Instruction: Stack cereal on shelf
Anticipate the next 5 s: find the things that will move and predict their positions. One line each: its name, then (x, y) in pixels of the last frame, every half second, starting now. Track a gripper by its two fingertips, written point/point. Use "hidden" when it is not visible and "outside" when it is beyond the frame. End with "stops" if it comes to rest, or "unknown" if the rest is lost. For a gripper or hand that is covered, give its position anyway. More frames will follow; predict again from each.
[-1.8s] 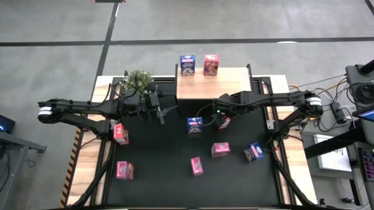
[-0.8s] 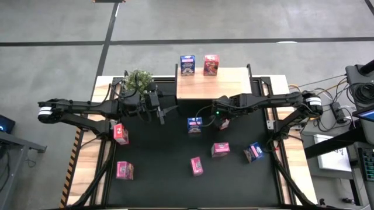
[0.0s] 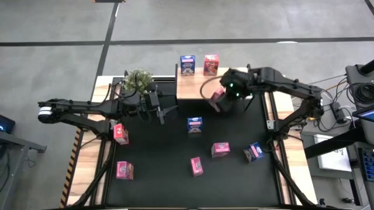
red cereal box: (219, 96) (227, 77) (228, 72) (227, 72) (228, 72) (228, 72) (229, 70) (230, 69) stops
right gripper: (215, 99)/(222, 92) (224, 78)/(229, 72) (225, 74)/(230, 67) (224, 74)/(231, 67) (222, 77)/(234, 71) (221, 79)/(235, 76) (223, 76)/(237, 73) (225, 74)/(238, 72) (224, 74)/(237, 71) (225, 71)/(238, 70) (226, 69)/(238, 69)

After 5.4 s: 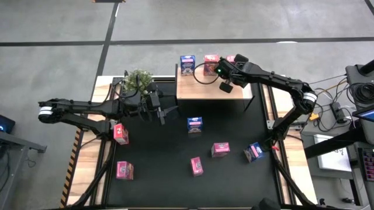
left gripper: (176, 95)/(178, 106) (176, 95)/(178, 106) (176, 96)/(179, 107) (182, 107)/(183, 119) (189, 114)/(187, 126) (195, 117)/(192, 128) (196, 117)/(194, 129) (197, 118)/(195, 129) (197, 118)/(196, 129) stops
right gripper: (226, 69)/(238, 69) (226, 69)/(240, 68) (221, 80)/(235, 76) (216, 105)/(220, 97) (214, 113)/(215, 109) (214, 115)/(215, 113) stops

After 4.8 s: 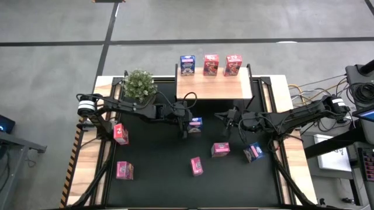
blue cereal box: (195, 125) (194, 119) (191, 98) (188, 78) stops
left gripper: (196, 120)/(195, 128) (195, 115)/(193, 122) (191, 94)/(190, 101) (188, 73)/(187, 80) (191, 75)/(189, 82) (190, 72)/(188, 83) (190, 72)/(190, 83) (191, 72)/(191, 83) (191, 73)/(191, 82) (190, 73)/(189, 83) (188, 82)/(186, 92)

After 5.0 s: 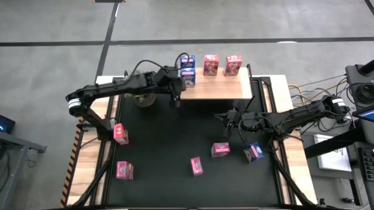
left gripper: (188, 82)/(186, 92) (185, 83)/(182, 94) (185, 88)/(184, 98) (186, 93)/(187, 102) (186, 98)/(189, 106) (183, 108)/(185, 115) (180, 117)/(182, 122) (179, 117)/(182, 122) (179, 117)/(181, 121) (178, 118)/(179, 121) (176, 118)/(178, 121)
right gripper: (214, 116)/(215, 114) (214, 116)/(215, 114) (216, 123)/(216, 120) (217, 131)/(217, 127) (218, 139)/(219, 134) (219, 147)/(220, 140) (221, 146)/(222, 136) (228, 104)/(230, 95) (234, 70)/(236, 61) stops

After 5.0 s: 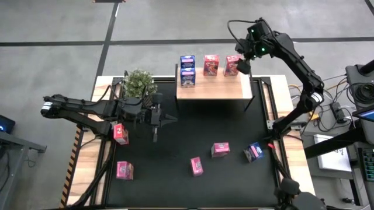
red cereal box: (233, 65) (232, 69) (230, 72) (228, 75) (221, 76) (214, 76) stops
right gripper: (235, 68)/(236, 60) (233, 70)/(234, 63) (231, 73)/(233, 66) (230, 75)/(231, 69) (222, 76)/(223, 70) (215, 77)/(216, 70) (210, 77)/(212, 70) (211, 77)/(212, 70) (214, 77)/(215, 69) stops

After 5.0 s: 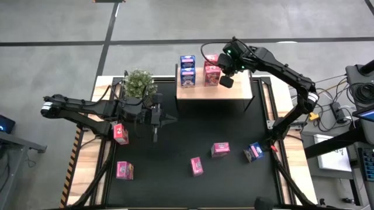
pink cereal box: (220, 150) (220, 150) (220, 150) (220, 150) (220, 150) (220, 150) (220, 150) (221, 140) (224, 114) (230, 82) (230, 75)
right gripper: (216, 76)/(217, 69) (216, 76)/(216, 69) (221, 89)/(222, 80) (219, 128)/(220, 120) (218, 147)/(218, 137) (219, 153)/(219, 143) (221, 154)/(220, 145) (222, 143)/(221, 136) (226, 117)/(226, 110) (231, 85)/(233, 78) (232, 78)/(234, 71)

